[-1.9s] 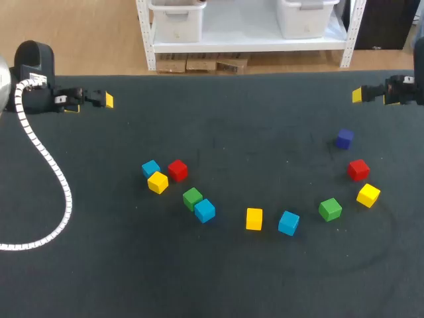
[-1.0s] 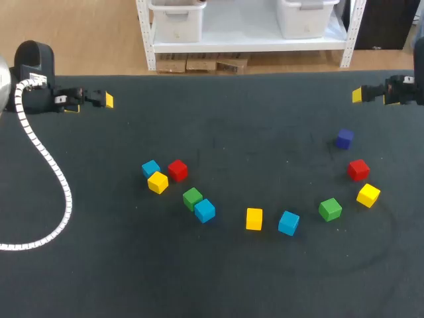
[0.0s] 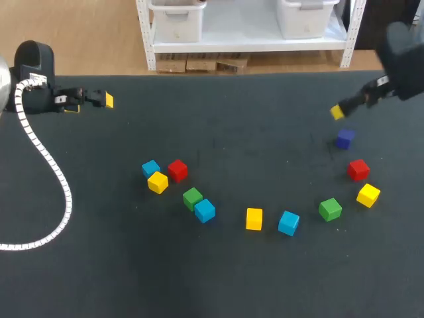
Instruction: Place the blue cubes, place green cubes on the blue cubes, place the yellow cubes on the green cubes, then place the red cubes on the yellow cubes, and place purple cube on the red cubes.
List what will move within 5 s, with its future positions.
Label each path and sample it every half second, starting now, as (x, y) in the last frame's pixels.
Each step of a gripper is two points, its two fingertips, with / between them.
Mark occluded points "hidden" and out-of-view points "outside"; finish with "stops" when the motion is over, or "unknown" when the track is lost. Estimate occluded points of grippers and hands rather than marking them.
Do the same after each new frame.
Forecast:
blue cube: (289, 223) (289, 223) (289, 223) (289, 223) (289, 221) (289, 219) (290, 213) (284, 197) (279, 181) (276, 174) (274, 176)
robot's right gripper: (336, 116)/(364, 101) (318, 156)/(340, 129) (304, 200)/(319, 167) (290, 229)/(303, 194) (285, 234)/(298, 202) (285, 237)/(294, 212) (289, 218)/(292, 207) (292, 185)/(292, 173) (279, 177)/(277, 166) (277, 177)/(276, 167) (275, 181)/(273, 171)

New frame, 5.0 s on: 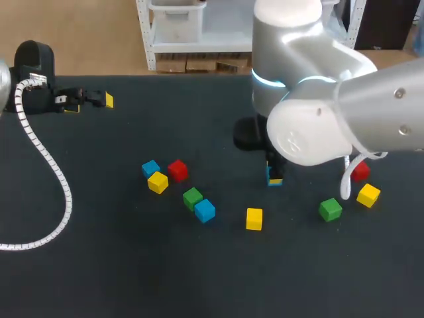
robot's right gripper: (275, 181)/(273, 171) (276, 185)/(274, 165) (276, 163)/(282, 136) (274, 148)/(288, 124) (305, 103)/(325, 80) (326, 70)/(351, 53) (341, 62)/(369, 46) (339, 70)/(366, 54) stops

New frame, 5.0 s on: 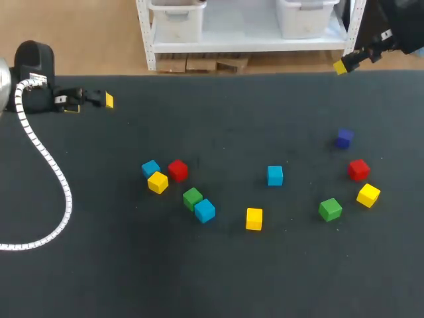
blue cube: (151, 170) (151, 170) (151, 170) (151, 170) (150, 170) (151, 171) (151, 171) (150, 171) (146, 166) (148, 162) (171, 158)
robot's left gripper: (78, 108)/(109, 104) (78, 110)/(110, 112) (107, 120)/(137, 138) (124, 136)/(153, 158) (127, 141)/(154, 164) (125, 142)/(150, 165) (129, 145)/(154, 170) (129, 151)/(153, 177) (140, 159)/(149, 169) (143, 154)/(150, 164) (168, 145)/(170, 157)

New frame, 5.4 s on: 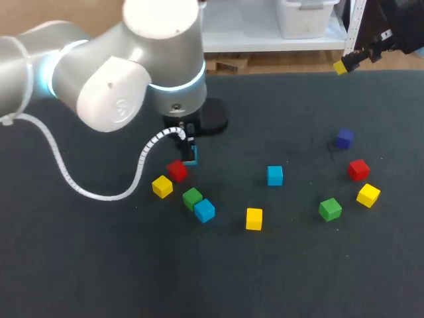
blue cube: (190, 156) (199, 157) (207, 159) (213, 160) (213, 160) (213, 160) (213, 160) hidden hidden (213, 160) (213, 160)
blue cube: (205, 211) (205, 211) (205, 211) (205, 211) (205, 211) (205, 211) (205, 211) (205, 211) (213, 194) (221, 178) (235, 174)
robot's left gripper: (189, 147)/(190, 159) (212, 151)/(211, 162) (214, 138)/(213, 163) (187, 143)/(178, 178) (186, 169)/(169, 207) (195, 173)/(172, 207) (212, 191)/(184, 221) (216, 202)/(198, 221) (211, 199)/(205, 209) (224, 168)/(223, 179) (244, 168)/(245, 178)

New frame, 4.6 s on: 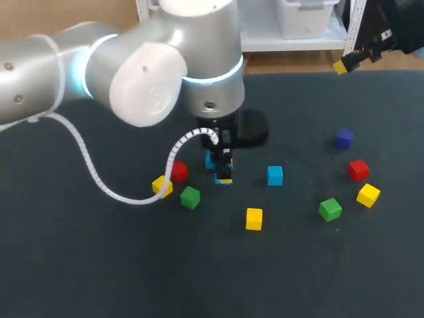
blue cube: (223, 174) (238, 173) (249, 174) (252, 175) (255, 177) stops
robot's left gripper: (227, 168)/(226, 179) (246, 167)/(247, 178) (252, 168)/(254, 178) (256, 171)/(258, 180) (258, 172)/(260, 182) (261, 173)/(262, 183) (257, 165)/(260, 187) (250, 161)/(255, 188) (252, 167)/(254, 181) (252, 170)/(254, 181) (252, 172)/(254, 183)

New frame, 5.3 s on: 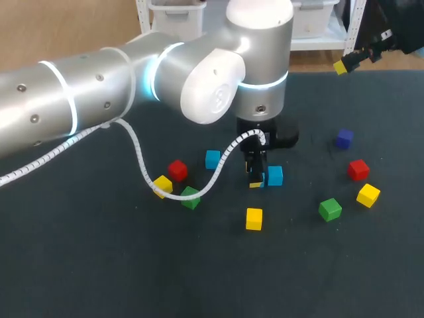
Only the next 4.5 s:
blue cube: (213, 160) (213, 160) (213, 160) (213, 160) (213, 160) (213, 160) (213, 160) (213, 160) (215, 159) (225, 163)
robot's left gripper: (252, 171)/(254, 184) (252, 173)/(254, 184) (251, 172)/(254, 185) (249, 165)/(255, 190) (230, 152)/(236, 181) (209, 140)/(214, 169) (208, 145)/(206, 174) (212, 148)/(210, 173) (211, 156)/(211, 165) (224, 155)/(225, 164)

